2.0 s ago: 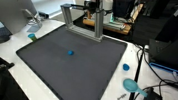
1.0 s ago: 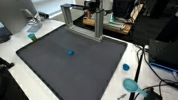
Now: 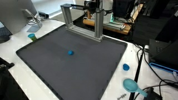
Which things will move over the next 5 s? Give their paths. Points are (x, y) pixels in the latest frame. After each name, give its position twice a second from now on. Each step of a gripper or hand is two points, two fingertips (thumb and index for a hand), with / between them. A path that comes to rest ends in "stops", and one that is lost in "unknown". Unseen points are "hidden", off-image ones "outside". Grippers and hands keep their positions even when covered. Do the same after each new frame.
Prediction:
wooden roller: (89, 19) (89, 19) (89, 19) (89, 19) (89, 19) (89, 19) (89, 19) (87, 19) (82, 17) (72, 15) (67, 22)
gripper: outside/(92, 0) outside/(92, 0) (84, 1)/(92, 3) (84, 2)/(93, 4) (86, 4)/(91, 5) (86, 3)/(93, 5) (86, 4)/(92, 5) (86, 4)/(91, 5) outside outside (63, 5)/(68, 7)

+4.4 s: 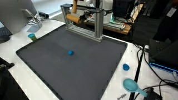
wooden roller: (74, 14) (67, 21) (68, 26) (71, 32) (74, 39) (75, 43) (73, 42) (71, 43) (68, 45) (68, 46) (68, 47)
gripper: outside (63, 1)/(68, 3) (64, 8)/(69, 10) (74, 21)/(78, 23) (70, 26)/(74, 28) (71, 26)/(74, 28) (67, 25)/(71, 27) (66, 28)/(69, 30) (63, 30)/(67, 32) (63, 32)/(67, 34) (63, 33)/(67, 34)

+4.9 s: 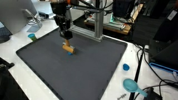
wooden roller: (68, 47) (68, 48) (68, 49) (68, 49) (67, 50) (67, 50) (67, 50) (68, 50) (68, 50) (69, 50) (70, 49)
human hand: outside outside outside (0, 35)/(4, 37) (1, 35)/(4, 36) (1, 35)/(5, 36) stops
gripper: (63, 32)/(67, 34) (63, 34)/(67, 36) (62, 35)/(66, 37) (62, 35)/(65, 38) (62, 36)/(65, 38) (61, 37)/(65, 39) (62, 37)/(65, 39) (63, 36)/(66, 39) (62, 36)/(65, 39) stops

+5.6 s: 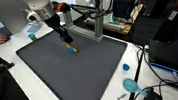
wooden roller: (71, 48) (72, 48) (72, 49) (70, 50) (66, 49) (66, 48) (67, 47) (64, 43) (70, 43) (72, 44) (73, 42)
blue play dough: (71, 50) (71, 50) (71, 51) (70, 53) stops
gripper: (63, 37)/(67, 39) (66, 37)/(70, 39) (64, 38)/(68, 40) (60, 39)/(64, 42) (58, 36)/(61, 38) (59, 34)/(62, 36) (60, 34)/(64, 37) (58, 25)/(61, 28) (65, 25)/(65, 27) (68, 26)/(67, 29) (69, 26)/(68, 29)

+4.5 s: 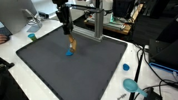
wooden roller: (72, 44) (73, 42) (74, 41) (68, 40) (65, 45) (66, 47) (66, 49) (67, 49) (67, 49) stops
gripper: (68, 26)/(67, 29) (69, 26)/(68, 29) (69, 24)/(68, 27) (62, 22)/(60, 25) (59, 29)/(56, 33) (60, 32)/(58, 36) (60, 35)/(58, 39) (61, 35)/(59, 40) (62, 36)/(60, 40) (62, 37)/(60, 41) (60, 36)/(59, 40)

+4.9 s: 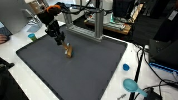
wooden roller: (68, 50) (68, 50) (69, 50) (72, 50) (76, 50) (75, 49) (72, 47) (70, 47) (70, 50) (72, 49) (72, 48)
gripper: (61, 36)/(59, 40) (60, 36)/(59, 40) (61, 37)/(59, 41) (62, 38)/(60, 42) (68, 39)/(67, 43) (67, 38)/(66, 42) (62, 33)/(61, 36) (62, 34)/(59, 37) (63, 37)/(61, 41) (67, 35)/(65, 39) (68, 34)/(66, 38)

